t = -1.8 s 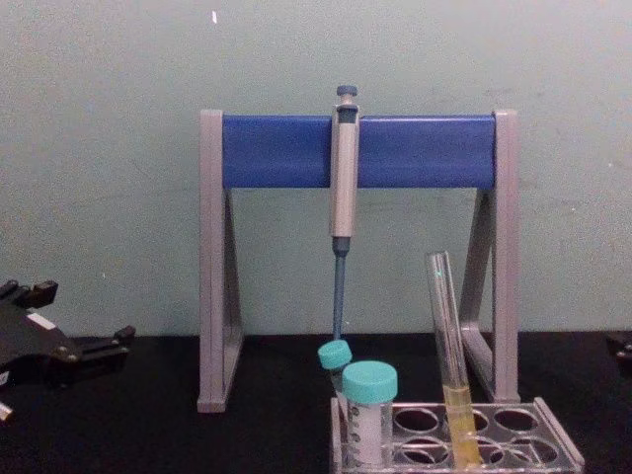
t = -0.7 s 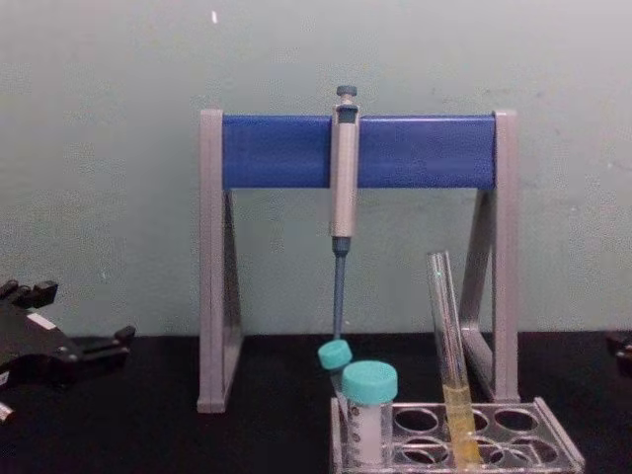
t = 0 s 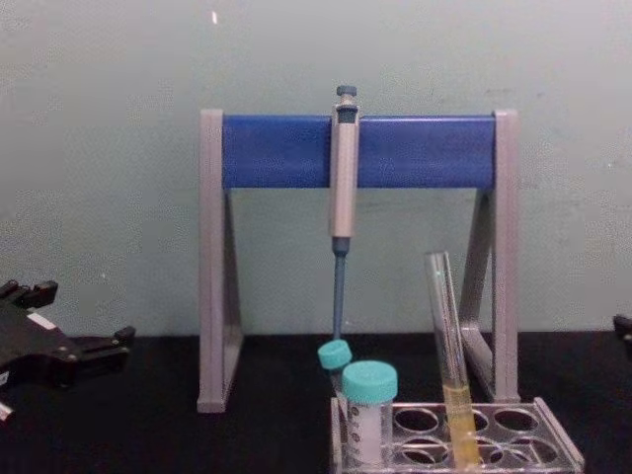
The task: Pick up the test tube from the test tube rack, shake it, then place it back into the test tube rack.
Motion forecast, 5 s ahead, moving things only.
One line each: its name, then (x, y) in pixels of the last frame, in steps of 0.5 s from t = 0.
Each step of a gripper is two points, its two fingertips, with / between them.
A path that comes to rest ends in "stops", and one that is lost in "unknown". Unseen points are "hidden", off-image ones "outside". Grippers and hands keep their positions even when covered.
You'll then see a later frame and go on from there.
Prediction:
glass test tube with yellow liquid: (453, 369) (453, 369) (453, 369) (453, 369) (453, 369) (453, 369) (453, 369) (453, 369) (455, 369) (457, 368) (464, 344)
robot's right gripper: (623, 324)/outside (602, 268)/outside (504, 287)/(564, 239) (431, 293)/(488, 256) (413, 315)/(469, 282) (410, 325)/(466, 295) (413, 326)/(469, 296) (413, 324)/(467, 296) (424, 318)/(455, 301) (436, 313)/(449, 306) (440, 301)/(454, 294)

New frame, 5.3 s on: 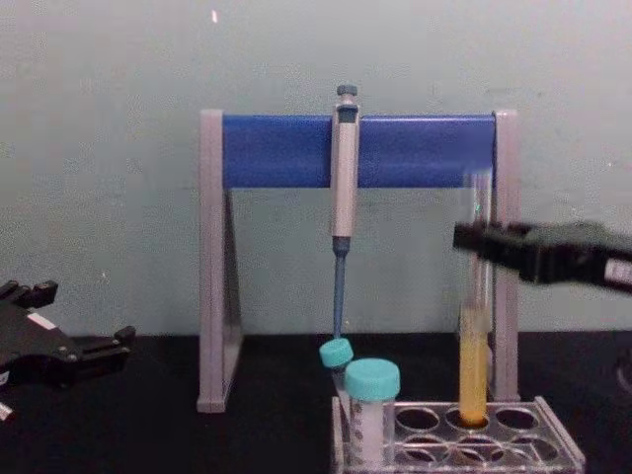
glass test tube with yellow liquid: (476, 296) (515, 189) (526, 168) (530, 183) (560, 221) (541, 186) (549, 190) (565, 208) (570, 216) (526, 194) (492, 196)
robot's right gripper: (462, 231)/(476, 227) (520, 111)/(536, 109) (526, 109)/(542, 106) (498, 112)/(513, 109) (541, 173)/(552, 165) (533, 127)/(550, 119) (491, 121)/(505, 118) (531, 158)/(541, 154) (558, 158)/(572, 151) (507, 127)/(522, 122) (486, 138)/(498, 134)

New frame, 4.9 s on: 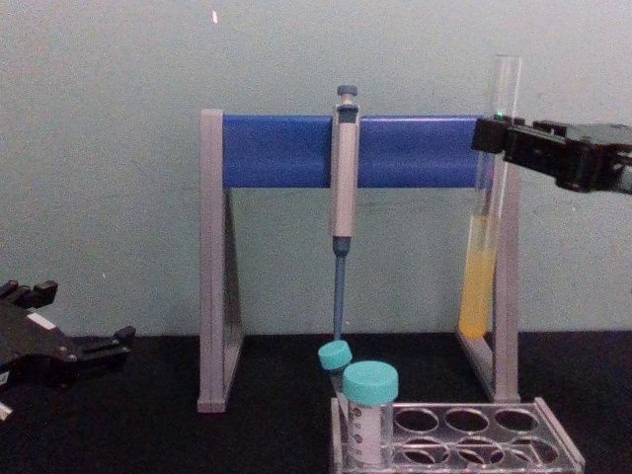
glass test tube with yellow liquid: (490, 198) (501, 191) (512, 185) (520, 180) (512, 183) (501, 204) (489, 239) (477, 274) (470, 306) (467, 333) (464, 353)
robot's right gripper: (480, 130)/(493, 127) (541, 187)/(552, 181) (536, 143)/(551, 137) (512, 115)/(525, 111) (504, 116)/(517, 112) (500, 126)/(512, 121) (484, 164)/(496, 158) (465, 214)/(476, 207) (455, 247)/(467, 240) (450, 273)/(462, 265) (445, 294)/(457, 286)

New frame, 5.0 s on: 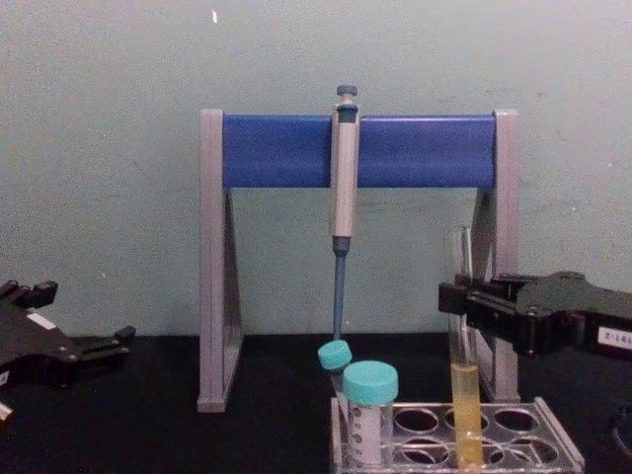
glass test tube with yellow liquid: (464, 353) (464, 361) (465, 365) (465, 367) (465, 367) (464, 367) (464, 367) (452, 369) stops
robot's right gripper: (445, 294)/(457, 286) (445, 306)/(457, 297) (448, 311)/(459, 303) (446, 313)/(458, 305) (446, 316)/(457, 307) (446, 315)/(457, 306) (445, 315)/(457, 306) (431, 322)/(465, 298) (425, 329)/(474, 293) (433, 286)/(485, 253) (527, 162)/(607, 143)

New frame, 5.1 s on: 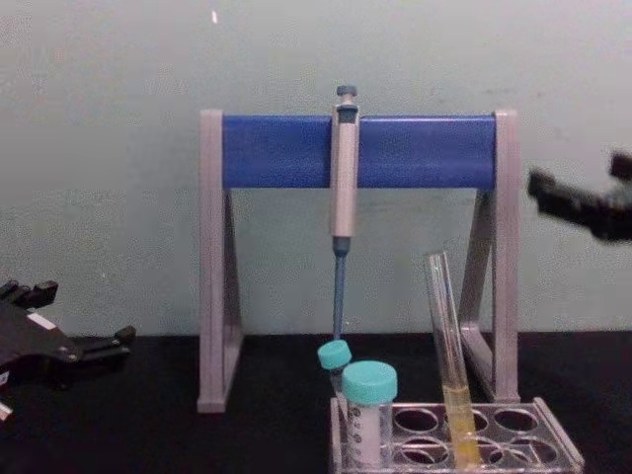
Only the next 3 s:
robot's right gripper: (539, 196)/(621, 174) (566, 342)/outside stops

